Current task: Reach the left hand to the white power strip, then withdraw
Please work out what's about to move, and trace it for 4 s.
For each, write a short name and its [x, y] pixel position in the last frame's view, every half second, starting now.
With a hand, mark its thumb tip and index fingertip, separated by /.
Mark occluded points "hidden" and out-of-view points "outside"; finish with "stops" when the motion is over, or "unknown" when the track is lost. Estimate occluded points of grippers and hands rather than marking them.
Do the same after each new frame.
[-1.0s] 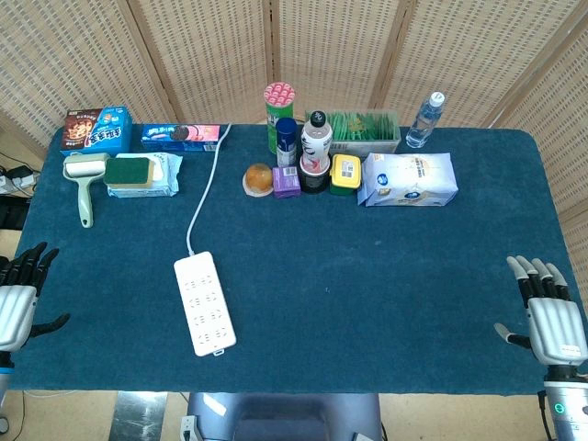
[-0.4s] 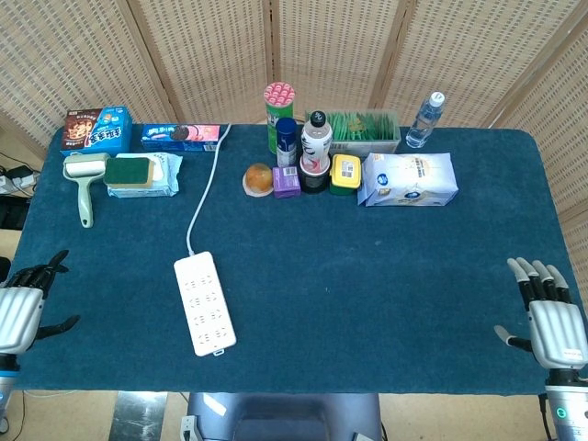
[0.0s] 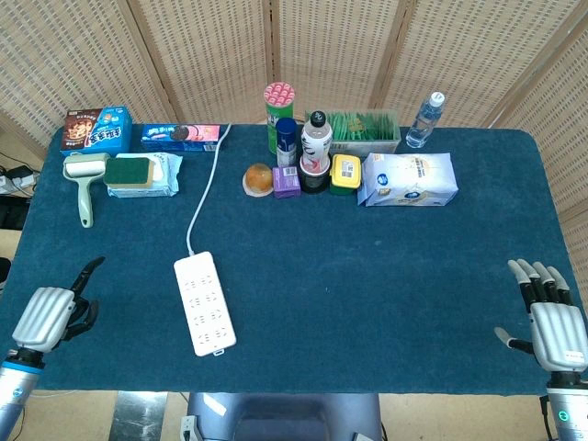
left robot hand: [96, 301]/[104, 257] [131, 290]/[146, 265] [162, 286]/[177, 265] [179, 288]/[192, 269] [185, 288]/[197, 271] [184, 287]/[195, 270] [180, 284]/[192, 266] [157, 282]/[162, 249] [100, 311]/[86, 245]
right robot hand: [496, 329]/[510, 261] [498, 328]/[513, 261] [500, 329]/[515, 262] [501, 329]/[517, 262] [503, 329]/[519, 262] [504, 328]/[521, 261] stops

